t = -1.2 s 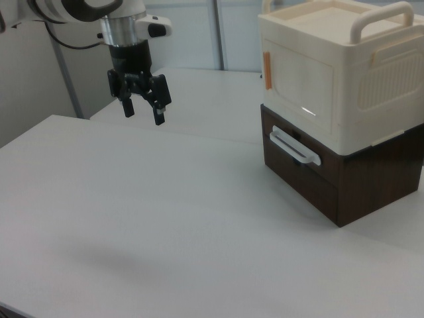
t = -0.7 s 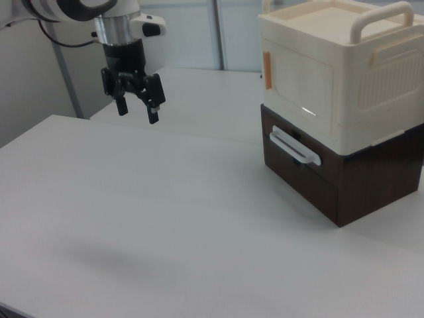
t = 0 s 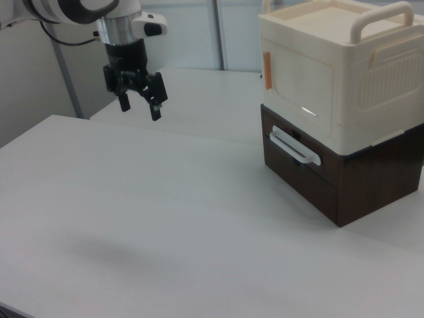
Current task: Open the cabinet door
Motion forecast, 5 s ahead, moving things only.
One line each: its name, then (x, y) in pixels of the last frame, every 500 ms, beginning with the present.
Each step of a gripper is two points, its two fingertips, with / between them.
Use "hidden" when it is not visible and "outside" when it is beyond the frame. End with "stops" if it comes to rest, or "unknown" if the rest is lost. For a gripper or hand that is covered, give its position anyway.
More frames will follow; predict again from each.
cream cabinet door: (298, 86) (298, 86) (298, 86) (298, 86) (298, 86) (297, 86) (296, 87) (290, 90) (281, 94) (274, 103) (274, 111)
gripper: (157, 119)/(129, 111) (190, 97)/(165, 88) (227, 84)/(207, 74) (270, 75)/(250, 66) (281, 77)/(264, 68) (273, 72)/(268, 69) (271, 73)/(266, 70) (254, 81)/(249, 78) (236, 101)/(230, 98) (218, 132)/(193, 120) (155, 139)/(127, 127)

